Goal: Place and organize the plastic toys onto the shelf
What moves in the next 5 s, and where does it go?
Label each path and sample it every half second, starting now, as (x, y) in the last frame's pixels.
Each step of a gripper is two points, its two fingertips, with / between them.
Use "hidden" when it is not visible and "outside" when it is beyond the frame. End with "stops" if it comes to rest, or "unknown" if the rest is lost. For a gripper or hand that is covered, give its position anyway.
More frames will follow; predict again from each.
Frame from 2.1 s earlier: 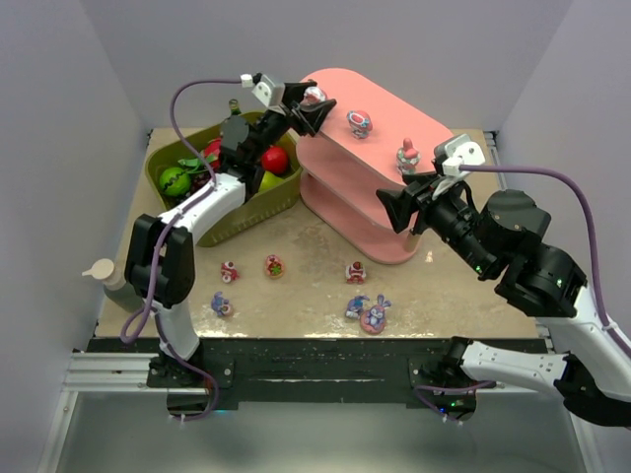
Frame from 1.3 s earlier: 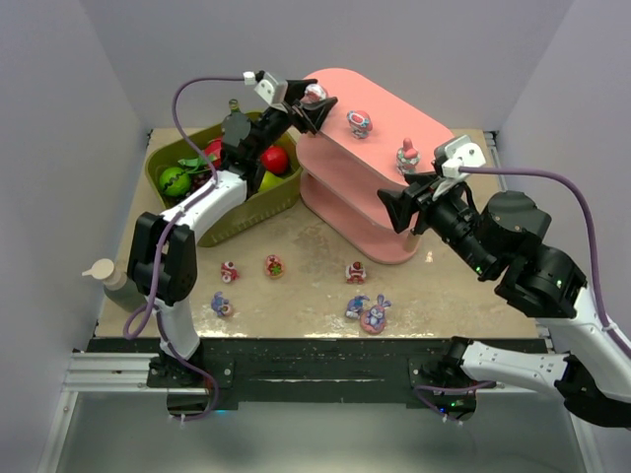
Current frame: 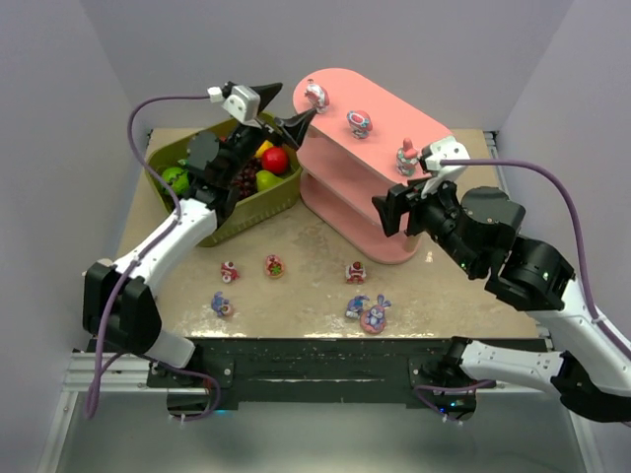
round strawberry tart toy: (274, 266) (274, 266) (274, 266) (274, 266) (274, 266) (273, 265) (279, 255) (313, 237) hidden hidden hidden
robot's left gripper: (282, 85)/(314, 108) (209, 136)/(248, 141) (205, 216)/(240, 212) (196, 251)/(229, 241) (197, 262)/(230, 249) (204, 257)/(236, 247) stops
robot's right gripper: (376, 196)/(409, 181) (374, 210)/(414, 192) (352, 254)/(384, 239) (303, 277)/(325, 257) (274, 286)/(295, 271) (264, 272)/(280, 262) (278, 264)/(286, 260) (309, 238)/(319, 235) (365, 225)/(376, 225) (388, 216)/(400, 218) (387, 212)/(398, 214)

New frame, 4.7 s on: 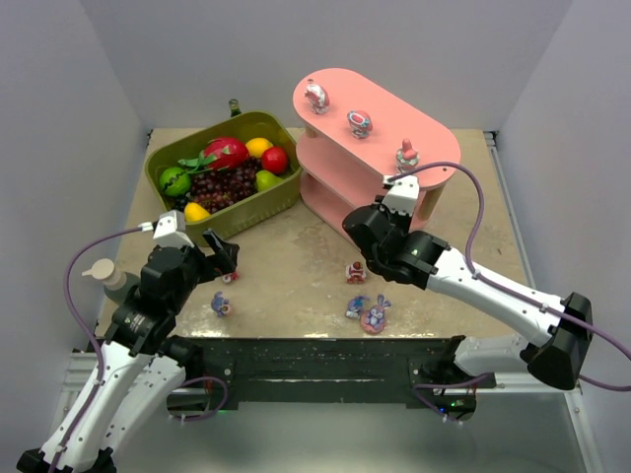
robot's left gripper: (205, 254)/(237, 245) (206, 254)/(237, 246) (207, 255)/(238, 246) (207, 255)/(238, 246) (207, 255)/(238, 246) (208, 254)/(239, 247) (208, 254)/(240, 246) (208, 254)/(240, 246) (208, 254)/(240, 246) (211, 257)/(243, 248) (220, 277)/(245, 266)
robot's right gripper: (387, 214)/(398, 216) (386, 210)/(397, 213) (382, 206)/(394, 210) (375, 202)/(395, 210) (376, 202)/(401, 210) (406, 220)/(410, 222) (402, 221)/(402, 221) (393, 219)/(393, 219) (384, 218)/(386, 218) (376, 225)/(390, 227) (364, 235)/(382, 234)

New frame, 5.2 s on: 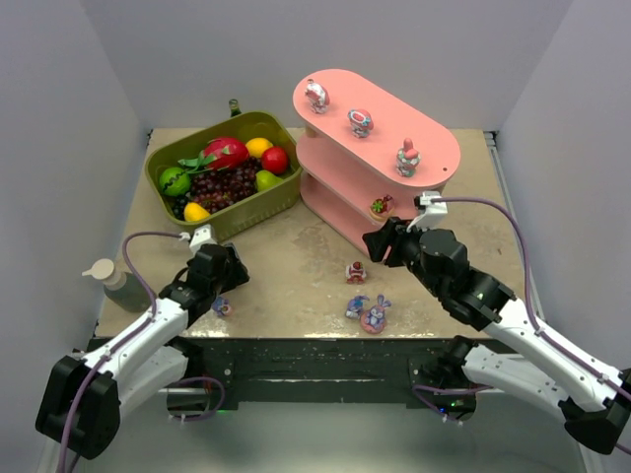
pink bear toy: hidden hidden hidden hidden (292, 242) (311, 215) hidden hidden hidden hidden hidden
robot's left gripper: (222, 277)/(244, 269) (215, 270)/(237, 262) (221, 268)/(234, 264) (248, 263)/(261, 261) (282, 245)/(294, 245) (319, 200)/(332, 202) (337, 196)/(351, 200) (340, 185)/(353, 190) (341, 178)/(354, 182) (340, 176)/(353, 181) (332, 174)/(345, 179)
robot's right gripper: (365, 235)/(384, 234) (364, 236)/(383, 235) (363, 237)/(382, 235) (364, 236)/(383, 235) (374, 235)/(393, 234) (394, 229)/(414, 230) (405, 229)/(426, 231) (409, 231)/(431, 232) stops

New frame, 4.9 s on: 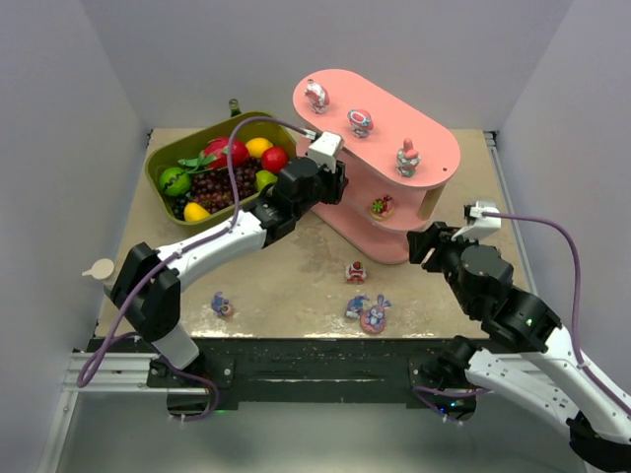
robot's left gripper: (333, 174)/(346, 179) (332, 173)/(345, 179) (330, 174)/(350, 183) (331, 172)/(351, 181) (334, 172)/(350, 179) (336, 169)/(351, 175) (328, 168)/(352, 179) (317, 176)/(342, 188) (318, 249)/(340, 261) (350, 257)/(371, 263) (354, 259)/(374, 265)
robot's right gripper: (409, 232)/(431, 233) (408, 232)/(430, 233) (408, 231)/(430, 233) (408, 231)/(430, 233) (408, 232)/(430, 233) (408, 232)/(430, 233) (407, 232)/(430, 233) (407, 232)/(430, 234) (402, 242)/(428, 244) (401, 242)/(427, 245) (409, 244)/(435, 247)

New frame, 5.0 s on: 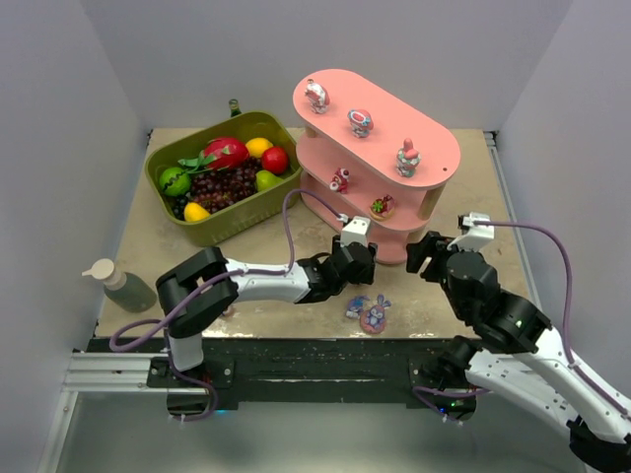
red and white cake toy: hidden hidden hidden (302, 207) (290, 172) (298, 160) (303, 158) stops
robot's left gripper: (354, 259)/(373, 264) (352, 260)/(363, 263) (330, 250)/(342, 255) (296, 198)/(308, 202) (283, 159)/(294, 164) (297, 147)/(305, 155) (303, 146)/(309, 155) (305, 140)/(310, 150) (305, 142)/(310, 152) (304, 143)/(309, 153) (305, 143)/(311, 157)

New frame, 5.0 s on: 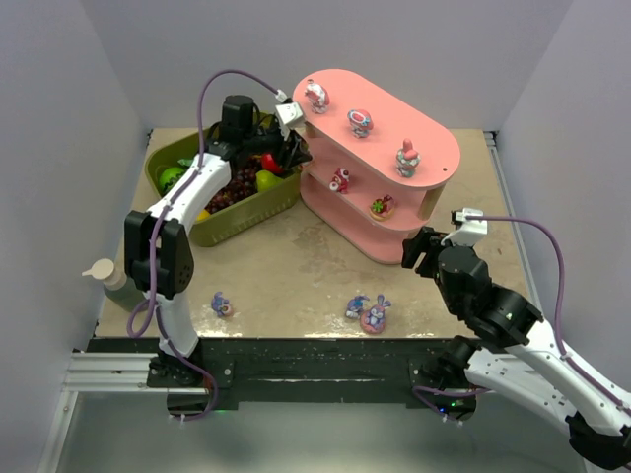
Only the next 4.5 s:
robot's left gripper: (305, 143)/(312, 157) (307, 141)/(314, 152) (310, 141)/(316, 151) (316, 142)/(321, 154) (319, 140)/(323, 152) (316, 136)/(326, 161) (308, 139)/(322, 161) (303, 143)/(322, 161) (308, 146)/(323, 159) (311, 145)/(325, 159)

